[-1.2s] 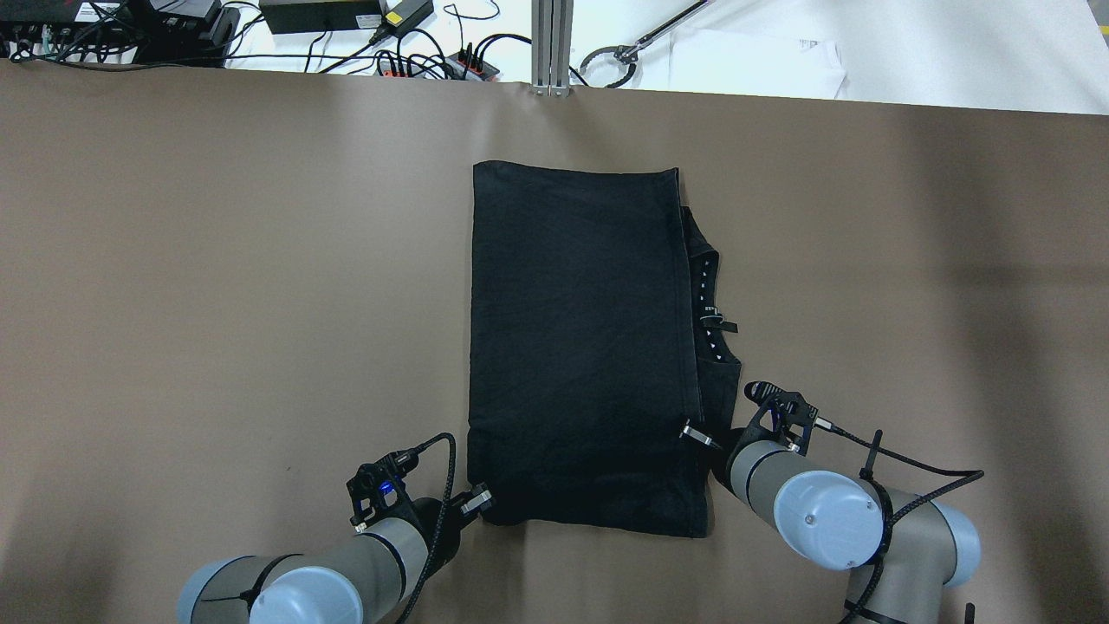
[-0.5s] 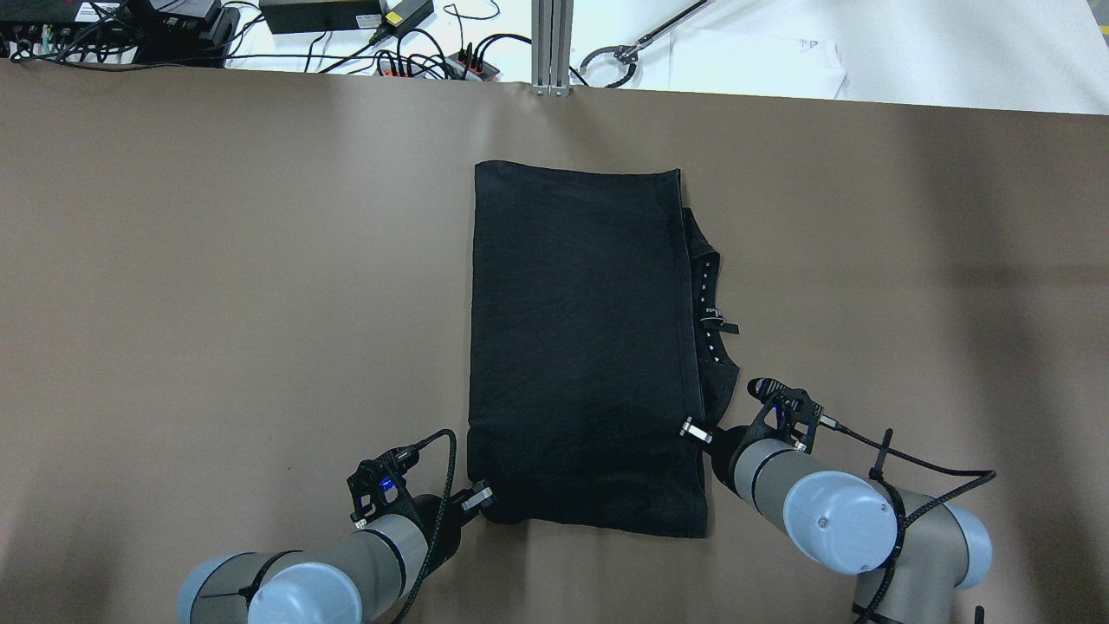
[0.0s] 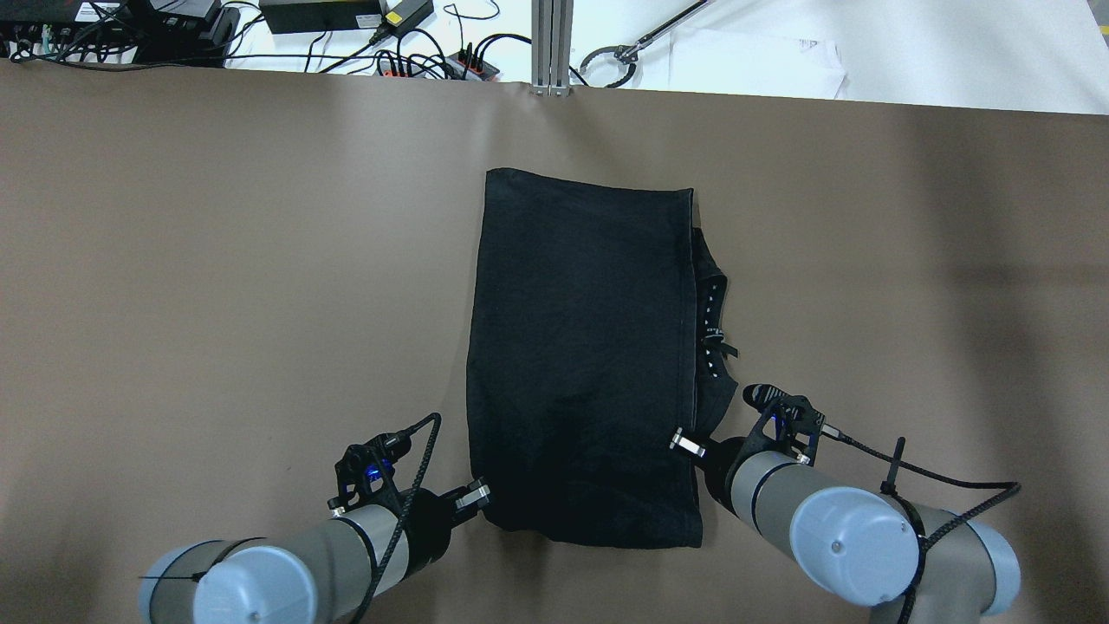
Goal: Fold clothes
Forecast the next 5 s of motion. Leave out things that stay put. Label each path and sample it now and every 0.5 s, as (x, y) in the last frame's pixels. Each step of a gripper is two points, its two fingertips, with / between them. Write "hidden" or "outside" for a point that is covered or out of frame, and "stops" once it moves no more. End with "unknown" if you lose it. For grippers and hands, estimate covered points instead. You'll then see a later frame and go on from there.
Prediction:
black T-shirt: (591, 361) (601, 368) (600, 326) (595, 303) (601, 289) stops
robot's left gripper: (497, 488)/(499, 487) (479, 439)/(481, 438) (489, 302)/(491, 301) (509, 210)/(511, 209) (506, 177)/(508, 177) (504, 183)/(518, 179) (493, 180)/(546, 162) (483, 186)/(540, 167) (478, 189)/(534, 170) (473, 193)/(529, 174) (469, 195)/(524, 176)
robot's right gripper: (683, 440)/(688, 442) (680, 459)/(685, 462) (693, 375)/(698, 378) (694, 325)/(698, 328) (688, 293)/(693, 296) (695, 275)/(701, 278) (674, 224)/(719, 258) (638, 283)/(674, 315) (625, 300)/(652, 324) (641, 305)/(641, 305) (677, 253)/(677, 253)

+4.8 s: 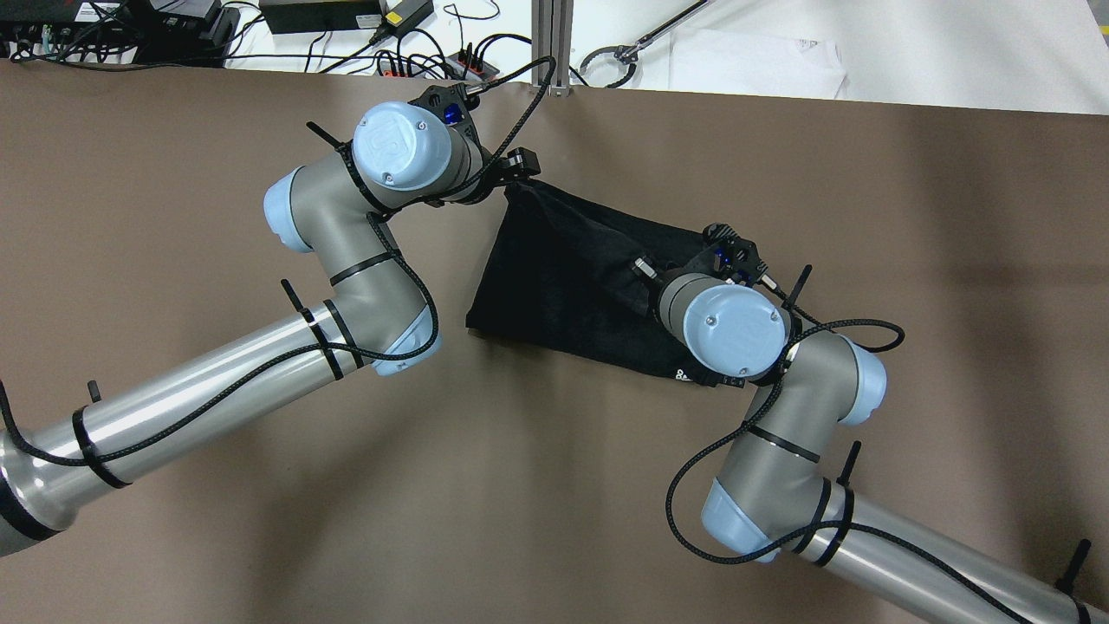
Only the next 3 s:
black T-shirt: (601, 286) (603, 279) (616, 266) stops
robot's left gripper: (470, 194)/(526, 176) (468, 196)/(523, 177) (468, 197)/(523, 178) (463, 201)/(519, 182) (411, 212)/(467, 201) (213, 185)/(271, 195) outside
robot's right gripper: (655, 283)/(655, 283) (695, 211)/(695, 212) (721, 186)/(725, 190) (692, 174)/(736, 200) (731, 201)/(787, 207) (903, 228)/(964, 207) outside

